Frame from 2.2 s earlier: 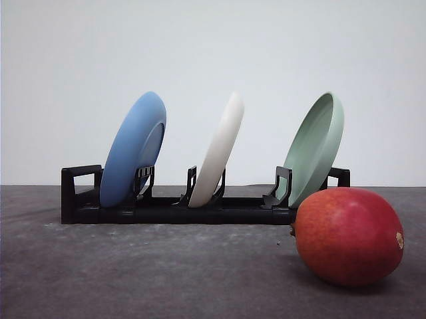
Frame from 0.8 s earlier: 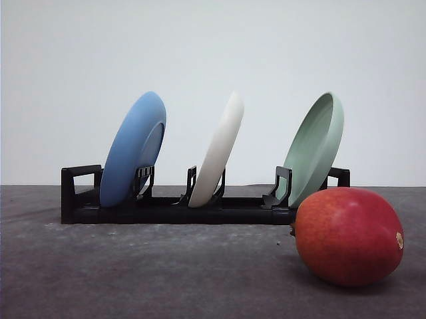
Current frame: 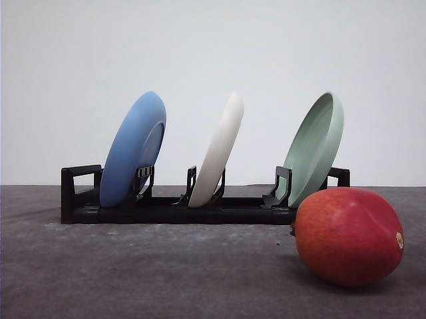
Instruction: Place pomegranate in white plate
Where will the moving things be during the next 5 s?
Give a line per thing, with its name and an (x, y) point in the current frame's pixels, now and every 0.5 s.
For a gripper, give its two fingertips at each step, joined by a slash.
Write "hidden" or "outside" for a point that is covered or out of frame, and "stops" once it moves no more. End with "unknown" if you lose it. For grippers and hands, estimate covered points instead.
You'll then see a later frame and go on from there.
white plate: (217, 150) (217, 150) (217, 150) (217, 150) (217, 150) (217, 150) (213, 131) (208, 112) (204, 93) (131, 84) (114, 129)
robot's left gripper: outside outside (58, 40)/(74, 23) (177, 77)/(197, 69) (229, 113)/(251, 111) (241, 135)/(255, 135) (246, 137)/(247, 137) (243, 93)/(243, 93) (237, 47)/(238, 46) outside (196, 44)/(196, 44)

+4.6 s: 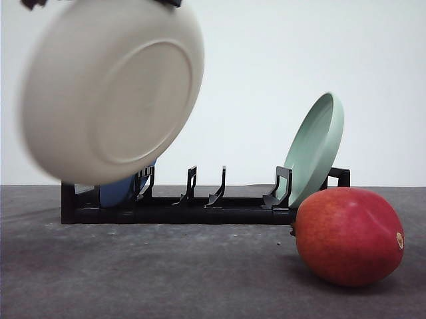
white plate: (113, 86) (114, 140) (131, 186) (142, 231) (131, 265) stops
red pomegranate: (349, 237) (349, 237) (349, 237) (349, 237) (349, 237) (349, 237) (349, 237) (349, 237) (349, 237) (349, 237) (300, 195)
robot's left gripper: (188, 5)/(188, 5) (204, 76)/(205, 76) (252, 194)/(252, 194) (231, 246)/(237, 264) (213, 207)/(240, 222) (95, 149)/(120, 137) (14, 145)/(44, 134) stops
robot's right gripper: outside outside outside outside outside outside (421, 35)/outside (373, 142)/(415, 168) (325, 227)/(388, 237) (310, 249)/(358, 254) (289, 166)/(336, 182)

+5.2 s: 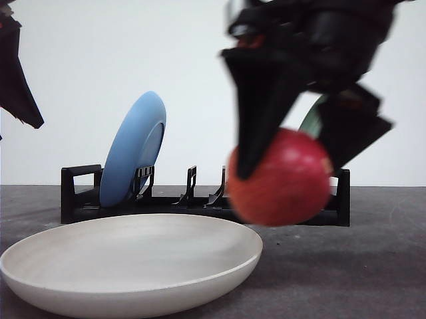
red pomegranate: (280, 177) (171, 213) (137, 226) stops
robot's left gripper: (15, 144)/(45, 132) (15, 144)/(45, 132) (15, 144)/(45, 132) (15, 144)/(45, 132) (15, 144)/(45, 132) outside/(24, 106) outside outside outside outside outside
robot's right gripper: (248, 177)/(296, 192) (125, 224)/(180, 230) (87, 241)/(146, 244) (74, 239)/(150, 243) (143, 132)/(198, 155) (289, 126)/(332, 154) (345, 141)/(351, 144) stops

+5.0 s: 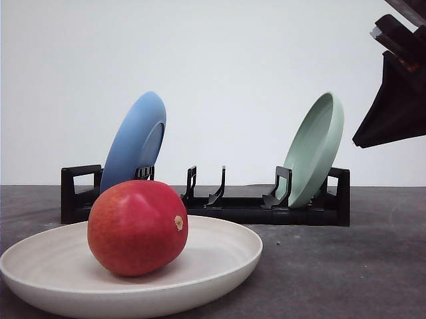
robot's right gripper: (347, 142)/(349, 143) (347, 142)/(349, 143) (369, 127)/(371, 127) outside outside stops

